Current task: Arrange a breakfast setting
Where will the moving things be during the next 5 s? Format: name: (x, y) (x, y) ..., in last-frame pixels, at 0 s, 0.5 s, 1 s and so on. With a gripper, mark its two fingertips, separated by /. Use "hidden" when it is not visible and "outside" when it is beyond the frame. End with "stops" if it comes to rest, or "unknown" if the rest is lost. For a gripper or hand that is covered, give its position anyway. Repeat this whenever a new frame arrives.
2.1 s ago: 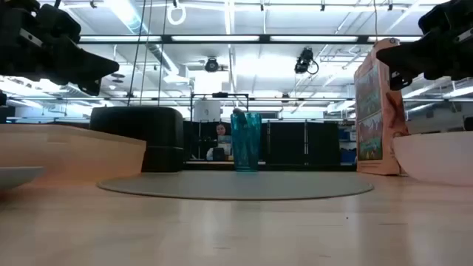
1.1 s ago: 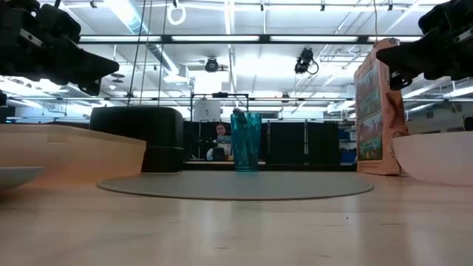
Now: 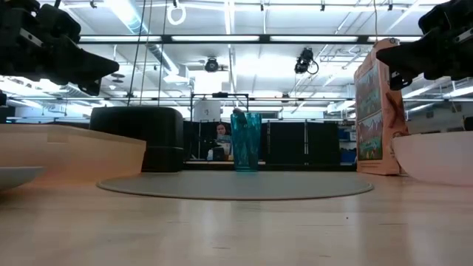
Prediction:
gray plate: (10, 178) (10, 178) (10, 178) (10, 178) (10, 178) (16, 181) (22, 184) (28, 182) (68, 157) (102, 154) (114, 184)
robot's left gripper: (119, 67)/(118, 66) (100, 5)/(100, 4) outside outside outside outside outside outside outside outside (21, 156)/outside

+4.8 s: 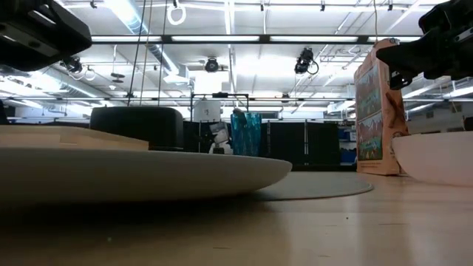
gray plate: (111, 176) (118, 197) stops
pale pink bowl: (447, 157) (447, 157) (447, 157) (447, 157) (447, 157) (448, 157) (448, 157) (391, 117) (303, 114) (251, 142) (244, 152)
robot's left gripper: outside (80, 7)/outside (226, 11)/outside (241, 47)/(238, 34) (226, 74)/(220, 65) (226, 66)/(220, 54) (221, 63)/(215, 49) (194, 45)/(179, 26) outside outside outside
robot's right gripper: (376, 55)/(375, 56) (376, 55)/(375, 56) (376, 47)/(375, 48) (366, 36)/(366, 36) (383, 56)/(383, 56) (423, 125)/(427, 126) (426, 155)/(433, 152) (405, 107)/(406, 108) (290, 79)/(289, 79) (283, 148)/(281, 147) (269, 147)/(263, 145)

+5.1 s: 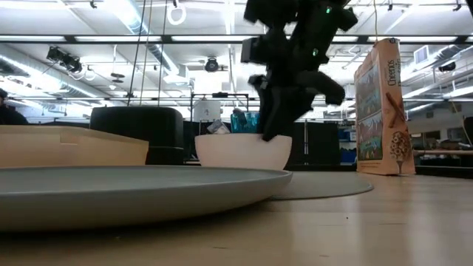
robot's left gripper: outside (97, 82)/(97, 79) (70, 108)/(87, 112) (58, 123)/(87, 125) (58, 129)/(87, 134) (77, 133)/(103, 134) (50, 128)/(64, 133) (57, 135)/(69, 135) (53, 150)/(63, 148) (65, 153)/(77, 147) (60, 159)/(70, 155)
robot's right gripper: (267, 137)/(260, 134) (266, 56)/(262, 66) (271, 45)/(266, 59) (274, 45)/(267, 58) (273, 45)/(266, 58) (275, 46)/(267, 59) (274, 48)/(267, 60) (283, 56)/(275, 67) (286, 59)/(278, 70) stops

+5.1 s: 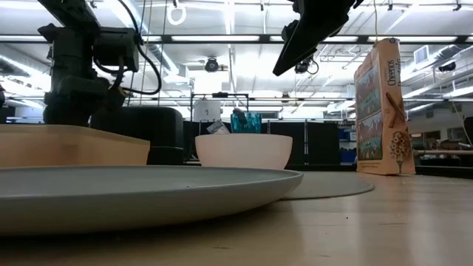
red apple: hidden hidden (118, 55) (162, 24) (178, 68) (183, 64) (182, 27) (183, 19) (186, 29) (189, 82) (180, 137)
robot's left gripper: (63, 159)/(72, 156) (62, 145)/(63, 144) (145, 47)/(145, 25) (174, 8)/outside (181, 85)/(199, 78) (178, 33)/(192, 18) outside outside (163, 0)/outside outside outside
robot's right gripper: (287, 62)/(278, 73) (292, 59)/(278, 69) (304, 11)/(291, 24) outside outside outside outside outside outside (188, 58)/(189, 59) (171, 115)/(172, 115)

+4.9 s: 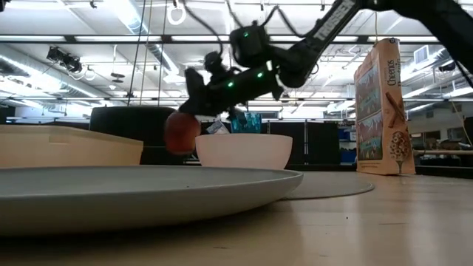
red apple: (182, 133) (174, 151) (169, 151) stops
robot's right gripper: (178, 109)/(179, 109) (169, 126)/(169, 127) (163, 127)/(164, 128) (164, 108)/(169, 110) (213, 56)/(219, 57) (236, 79)/(241, 80) (234, 102)/(240, 105) (233, 107)/(241, 110) (227, 103)/(242, 103) (229, 103)/(246, 105) (233, 102)/(250, 105)

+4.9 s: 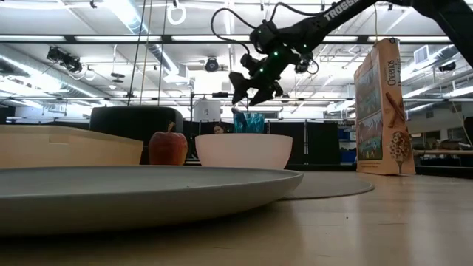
metal spoon: (246, 136) (246, 136) (246, 136) (247, 136) (247, 136) (248, 127) (249, 111) (247, 69) (254, 22) (267, 6) (282, 5)
robot's right gripper: (233, 102)/(250, 104) (224, 97)/(240, 99) (224, 112)/(241, 113) (225, 117)/(243, 118) (228, 116)/(241, 117) (229, 116)/(239, 117) (230, 97)/(240, 98) (226, 41)/(236, 46) outside outside outside

